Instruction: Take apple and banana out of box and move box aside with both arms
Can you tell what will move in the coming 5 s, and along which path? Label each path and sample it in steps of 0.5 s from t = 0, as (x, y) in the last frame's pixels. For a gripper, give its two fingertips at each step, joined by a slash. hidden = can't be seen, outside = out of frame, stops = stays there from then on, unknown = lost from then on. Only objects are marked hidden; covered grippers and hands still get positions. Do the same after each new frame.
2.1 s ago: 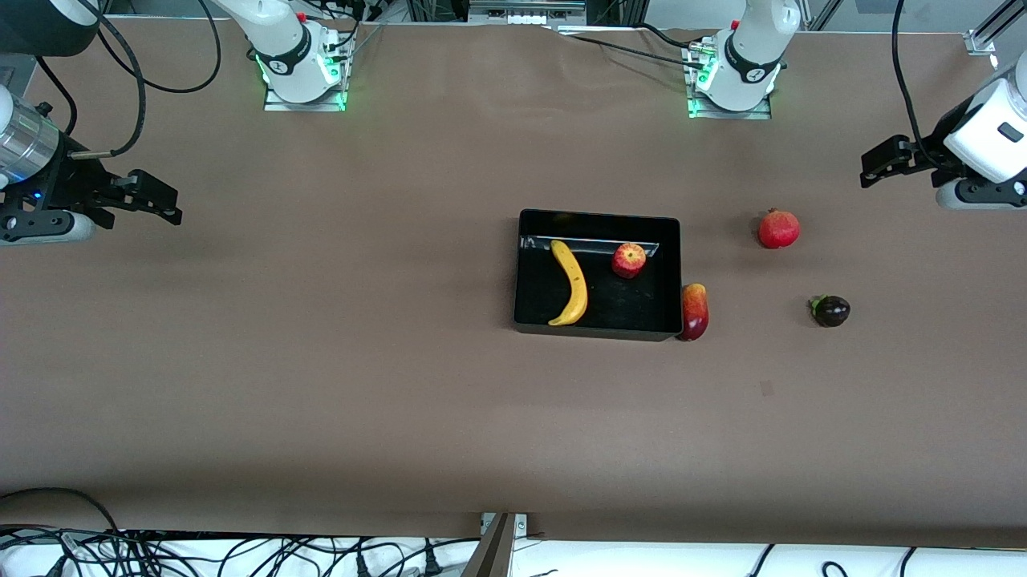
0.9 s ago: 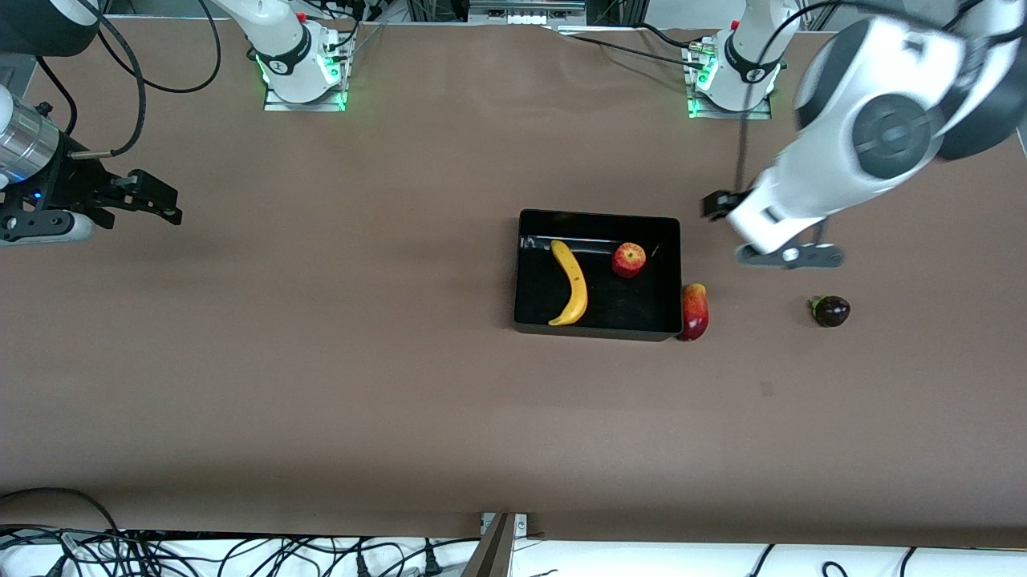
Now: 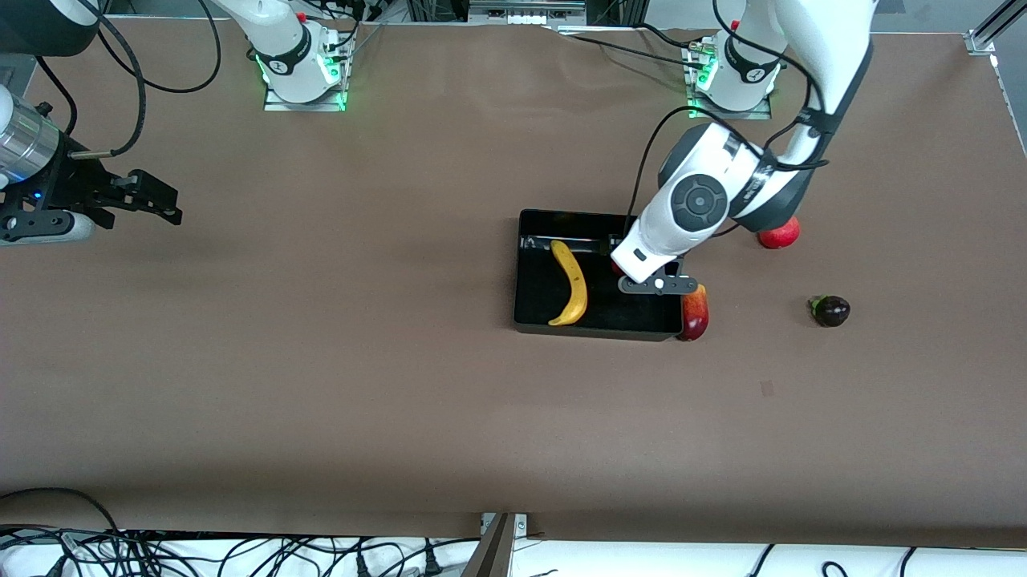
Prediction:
small red-yellow apple: (629, 258) hidden hidden hidden (739, 254) (727, 263) (724, 263) hidden (724, 263) stops
robot's left gripper: (612, 254)/(657, 254) (605, 259)/(647, 262) (613, 261)/(644, 262) (671, 246)/(708, 244) (741, 253)/(774, 260) (712, 255)/(744, 263) (720, 254)/(764, 266) (656, 247)/(706, 258) (561, 262)/(603, 269) (560, 273)/(595, 279) (574, 277)/(588, 279)

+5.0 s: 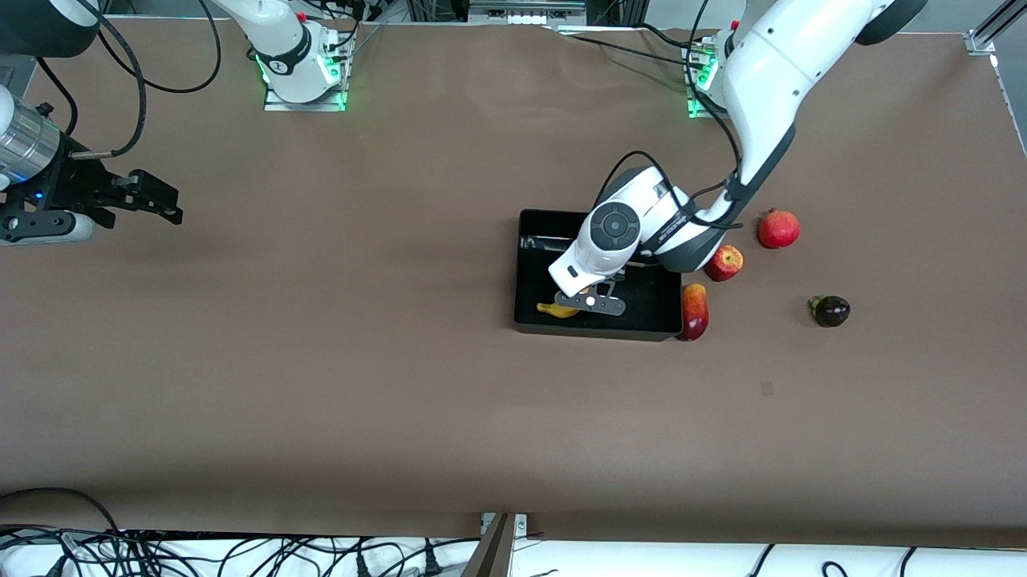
yellow banana: (573, 279) (632, 278) (693, 296) (753, 313) (767, 317) stops
black plastic box: (597, 274) (597, 274) (597, 274) (597, 274) (597, 274) (597, 274) (597, 274) (597, 274) (597, 274) (580, 276) (500, 286)
robot's left gripper: (575, 278)/(590, 280) (636, 267)/(655, 267) (761, 293)/(779, 291) (767, 315)/(782, 315) (766, 317)/(810, 319) (808, 271)/(872, 277) (877, 232)/(946, 235) (881, 207)/(948, 206) (878, 204)/(942, 198) stops
robot's right gripper: (115, 221)/(177, 217) (115, 221)/(177, 217) (115, 230)/(177, 227) (143, 243)/(204, 238) (180, 238)/(239, 228) (273, 250)/(327, 238) (414, 256)/(462, 255) (489, 255)/(533, 258) (501, 266)/(530, 269) (506, 272)/(507, 272) (422, 284)/(423, 284)

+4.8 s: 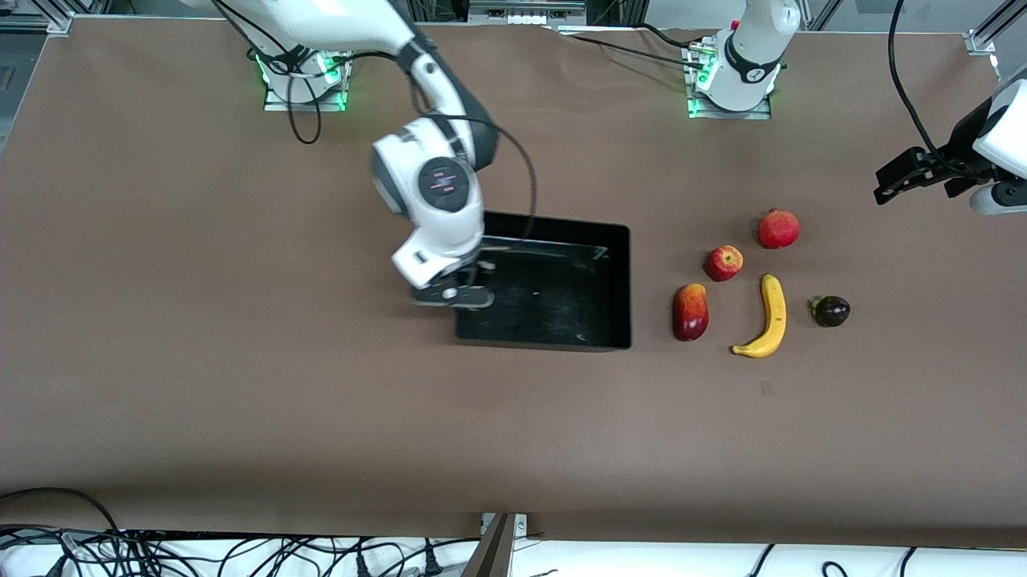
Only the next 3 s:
black plastic box: (544, 280) (409, 298) (312, 290) stops
robot's right gripper: (460, 276)/(461, 276) (317, 302)/(319, 302) (228, 296)/(229, 296) (241, 289)/(243, 289) (231, 291)/(248, 290) (190, 292)/(235, 285) (134, 241)/(190, 230)

